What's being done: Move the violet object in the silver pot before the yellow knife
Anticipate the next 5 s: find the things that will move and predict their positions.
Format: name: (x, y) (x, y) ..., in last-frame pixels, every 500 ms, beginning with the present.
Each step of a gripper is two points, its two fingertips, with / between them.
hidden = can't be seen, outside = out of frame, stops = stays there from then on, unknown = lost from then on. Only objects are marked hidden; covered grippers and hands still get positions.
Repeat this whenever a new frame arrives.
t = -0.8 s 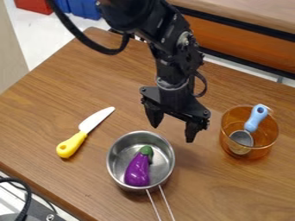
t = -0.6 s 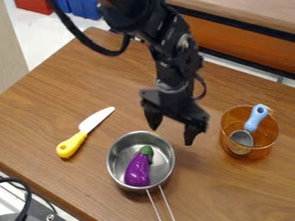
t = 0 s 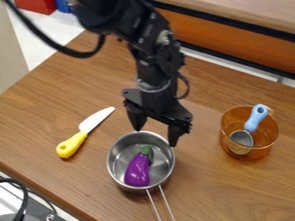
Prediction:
purple toy eggplant: (139, 168) (139, 168) (139, 168) (138, 168) (137, 168) (135, 169) (133, 170) (131, 171) (138, 146) (147, 112) (147, 85)
silver pot with wire handle: (141, 163) (141, 163) (141, 163) (140, 163) (139, 163) (138, 165) (137, 166) stops
black robot gripper: (137, 131)/(172, 146) (114, 149)/(151, 161) (114, 160)/(151, 172) (115, 168)/(152, 177) (113, 173)/(151, 179) (115, 171)/(148, 177) (117, 168)/(146, 174) (119, 166)/(144, 172) (125, 142)/(151, 146) (134, 110)/(160, 112) (134, 86)/(158, 85)

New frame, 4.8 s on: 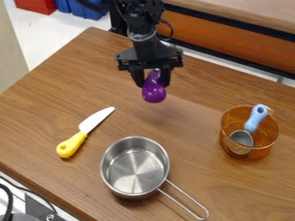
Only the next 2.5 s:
purple toy eggplant: (154, 86) (137, 85) (128, 84) (132, 85) (137, 86) (137, 86)
black robot gripper: (141, 87)/(165, 86) (124, 85)/(146, 83) (115, 85)/(137, 82) (115, 87)/(142, 84) (116, 89)/(147, 85) (138, 91)/(173, 89)

